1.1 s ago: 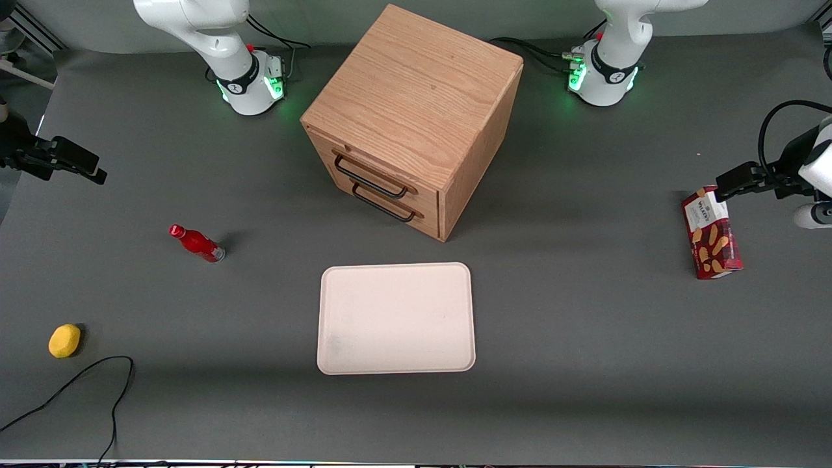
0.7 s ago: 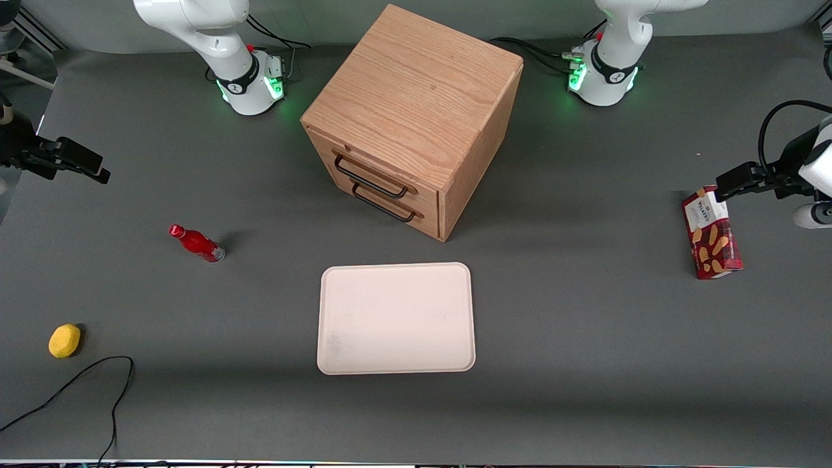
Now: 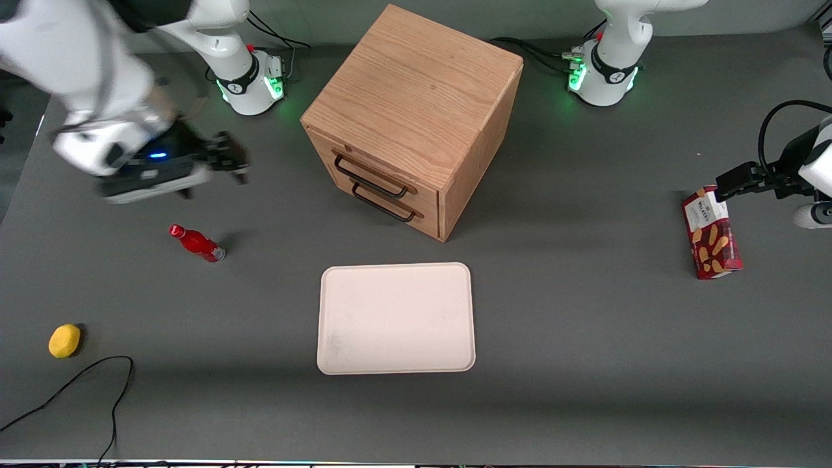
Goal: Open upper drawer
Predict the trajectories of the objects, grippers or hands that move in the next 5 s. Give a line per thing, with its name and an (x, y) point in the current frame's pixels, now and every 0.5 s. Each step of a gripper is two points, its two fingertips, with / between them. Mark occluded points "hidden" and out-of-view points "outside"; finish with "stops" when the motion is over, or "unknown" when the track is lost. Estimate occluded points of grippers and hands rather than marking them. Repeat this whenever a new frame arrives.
wooden upper drawer with black handle: (403, 129) (403, 129) (403, 129) (403, 129) (403, 129) (403, 129) (401, 131) (396, 140) (383, 158) (371, 177) (359, 196)
gripper: (193, 194)/(243, 180) (282, 191)/(321, 158) (311, 190)/(336, 149) (326, 204)/(348, 166) (341, 209)/(361, 172) (347, 211)/(367, 175) (348, 215)/(368, 179) (345, 227)/(365, 192) (324, 246)/(346, 211) (310, 266)/(333, 232) (293, 287)/(317, 253)

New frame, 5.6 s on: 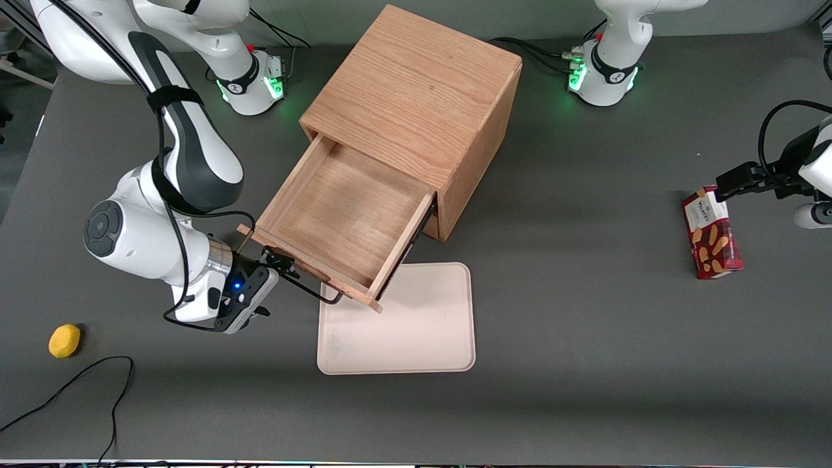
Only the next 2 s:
gripper: (269, 311)/(296, 277) (267, 314)/(296, 279) (211, 312)/(250, 275) (102, 221)/(149, 204) (90, 179)/(137, 180)

